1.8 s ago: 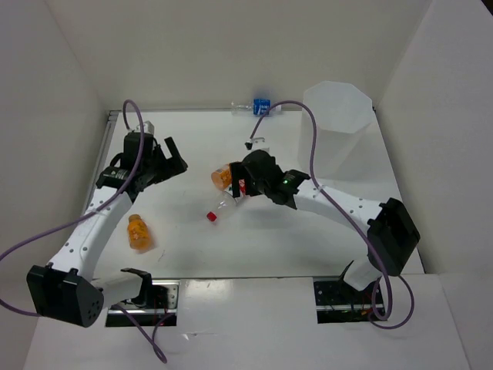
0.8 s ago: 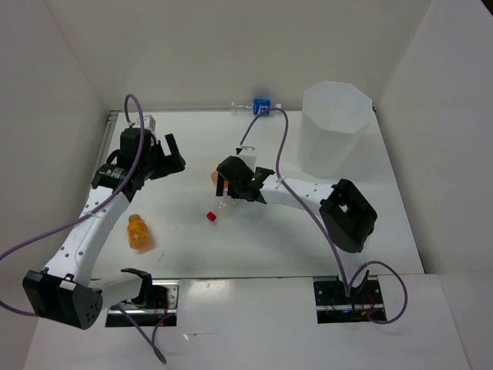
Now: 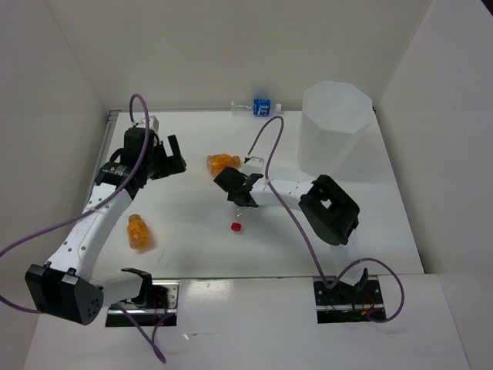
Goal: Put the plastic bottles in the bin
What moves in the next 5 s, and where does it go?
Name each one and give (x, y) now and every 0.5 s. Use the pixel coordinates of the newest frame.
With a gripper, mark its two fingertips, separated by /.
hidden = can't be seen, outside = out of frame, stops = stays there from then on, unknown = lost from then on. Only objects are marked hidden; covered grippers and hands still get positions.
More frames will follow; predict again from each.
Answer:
clear bottle with red cap: (243, 199) (253, 156) (313, 108) (345, 90) (341, 119) (341, 126) (340, 126) (340, 127) (342, 129) (340, 128) (338, 127)
orange juice bottle: (223, 163) (222, 158) (222, 158) (222, 160) (224, 168) (228, 174) (232, 173) (255, 124) (303, 59) (320, 91) hidden
robot's left gripper: (158, 170)/(184, 163) (163, 172)/(188, 166) (185, 156)/(208, 154) (218, 111)/(236, 126) (223, 132)/(236, 149) (223, 164)/(235, 178) (227, 171)/(237, 180) (234, 150)/(246, 159) (294, 43)/(310, 57) (315, 74)/(330, 86) (323, 73)/(344, 89)
robot's right gripper: (238, 195)/(252, 199) (241, 156)/(258, 159) (337, 61)/(355, 67) (338, 75)/(357, 80) (335, 72)/(362, 79) (350, 66)/(379, 75) (357, 74)/(385, 88) (365, 80)/(391, 96) (373, 81)/(398, 99) (369, 78)/(393, 97) (370, 78)/(394, 98)

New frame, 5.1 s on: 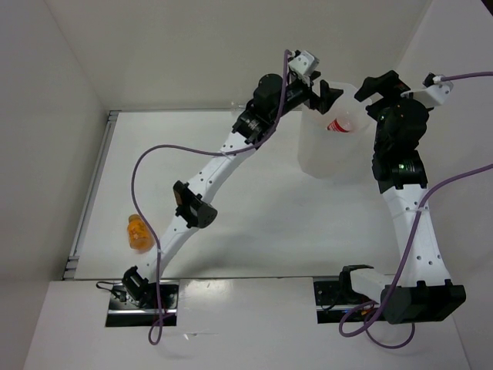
orange juice bottle: (139, 233) (139, 233) (139, 233) (139, 233) (140, 234) (142, 234) (154, 226) (167, 220) (188, 190) (208, 156) (226, 142)
robot's left gripper: (320, 74)/(341, 90) (190, 59)/(226, 59) (142, 181)/(171, 170) (133, 220)/(155, 200) (127, 226)/(143, 203) (132, 230)/(150, 210) (131, 229)/(149, 209) (157, 226)/(172, 214) (176, 201)/(193, 191) (200, 142)/(216, 135) (223, 136)/(237, 133)
robot's right gripper: (369, 78)/(393, 98) (306, 92)/(332, 95) (265, 118)/(288, 113) (244, 142)/(266, 134) (247, 144)/(269, 136) (247, 145)/(269, 137) (247, 150)/(268, 142) (248, 150)/(270, 143) (249, 149)/(272, 143) (250, 138)/(270, 128) (230, 156)/(243, 146)

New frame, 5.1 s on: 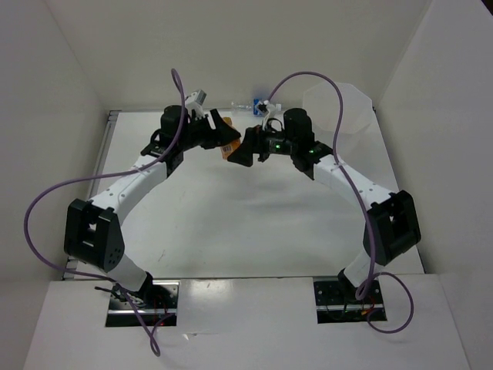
orange juice bottle: (230, 140) (237, 140) (241, 137) (276, 113) (336, 94) (347, 98) hidden hidden hidden hidden hidden
clear bottle with blue label: (256, 107) (256, 107) (256, 107) (256, 107) (256, 107) (256, 107) (256, 107) (256, 107) (259, 108) (261, 107) (266, 109)
robot's left gripper: (227, 137)/(240, 134) (236, 139)/(247, 137) (236, 136)/(251, 134) (218, 110)/(238, 109) (209, 106)/(229, 104) (215, 82)/(234, 82) (221, 99)/(237, 95) (224, 104)/(238, 98) (232, 114)/(243, 108) (238, 109)/(242, 106) (242, 109)/(243, 108)
robot's right gripper: (228, 158)/(241, 150) (227, 155)/(241, 149) (231, 152)/(242, 148) (255, 131)/(271, 129) (324, 96)/(341, 103) (330, 100)/(353, 111) (332, 96)/(354, 108) (329, 98)/(351, 110) (331, 98)/(352, 111) (340, 96)/(361, 110) (347, 99)/(368, 116)

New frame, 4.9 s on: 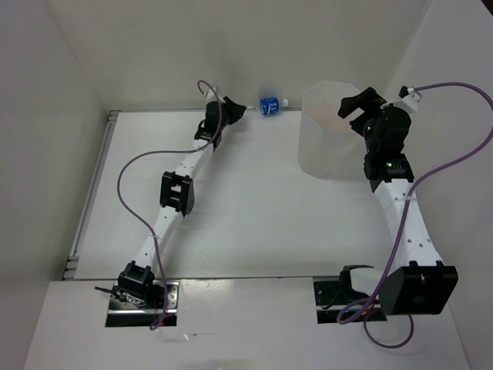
clear bottle with blue label: (263, 108) (277, 114) (291, 117) (296, 116) (296, 116) (296, 116) (296, 116) (295, 115) (295, 113) (287, 112) (286, 113)
translucent white bin: (334, 129) (334, 129) (334, 129) (334, 129) (334, 129) (334, 129) (334, 129) (334, 129) (339, 128) (345, 128) (345, 128)
robot's left gripper: (241, 110)/(244, 108) (242, 103)/(243, 103) (239, 107)/(252, 105) (242, 104)/(256, 103) (213, 107)/(230, 105) (143, 67)/(173, 66) (92, 63)/(128, 56) (99, 69)/(132, 62) (107, 72)/(139, 66) stops
robot's right gripper: (345, 99)/(366, 115) (356, 99)/(376, 117) (340, 103)/(360, 118) (318, 102)/(342, 111) (256, 86)/(282, 80) (239, 119)/(261, 112) (259, 118)/(278, 109) (269, 109)/(288, 103) (261, 104)/(282, 104) (245, 121)/(264, 120) (233, 111)/(255, 107)

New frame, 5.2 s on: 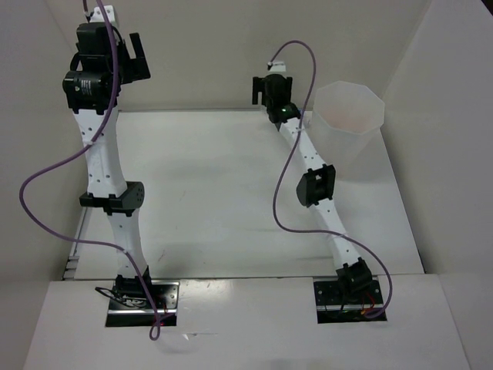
clear bottle with blue label: (286, 113) (287, 113) (292, 126) (292, 135) (289, 138) (297, 133) hidden hidden hidden hidden hidden
translucent white bin: (345, 128) (349, 126) (351, 127) (352, 127) (352, 127) (352, 127) (352, 127) (354, 128) (357, 128) stops
robot's left gripper: (109, 72)/(141, 67) (112, 75)/(143, 69) (113, 74)/(144, 70) (114, 74)/(145, 70) (121, 75)/(151, 72) (126, 90)/(155, 89) (124, 94)/(150, 89) (138, 112)/(160, 105) (138, 109)/(160, 103) (140, 111)/(162, 104) (142, 112)/(163, 106)
robot's right gripper: (257, 95)/(279, 94) (267, 93)/(288, 96) (259, 105)/(279, 107) (227, 123)/(249, 120) (272, 103)/(295, 103) (270, 128)/(292, 126) (284, 127)/(306, 126) (291, 119)/(313, 122) (297, 121)/(317, 129) (302, 128)/(321, 137) (299, 130)/(312, 134)

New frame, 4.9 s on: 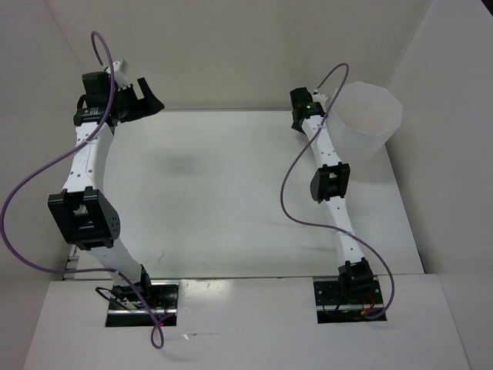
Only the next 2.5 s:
clear bottle with blue label: hidden (285, 81) (373, 52) (366, 77) (349, 119) (350, 124)
robot's left gripper: (141, 112)/(162, 106) (145, 111)/(165, 105) (156, 125)/(175, 118) (175, 136)/(196, 130) (172, 141)/(194, 134) (147, 147)/(173, 137)
robot's right gripper: (302, 131)/(316, 137) (275, 113)/(290, 115) (367, 72)/(388, 80) (355, 90)/(372, 96) (357, 86)/(383, 98) (287, 96)/(313, 100)

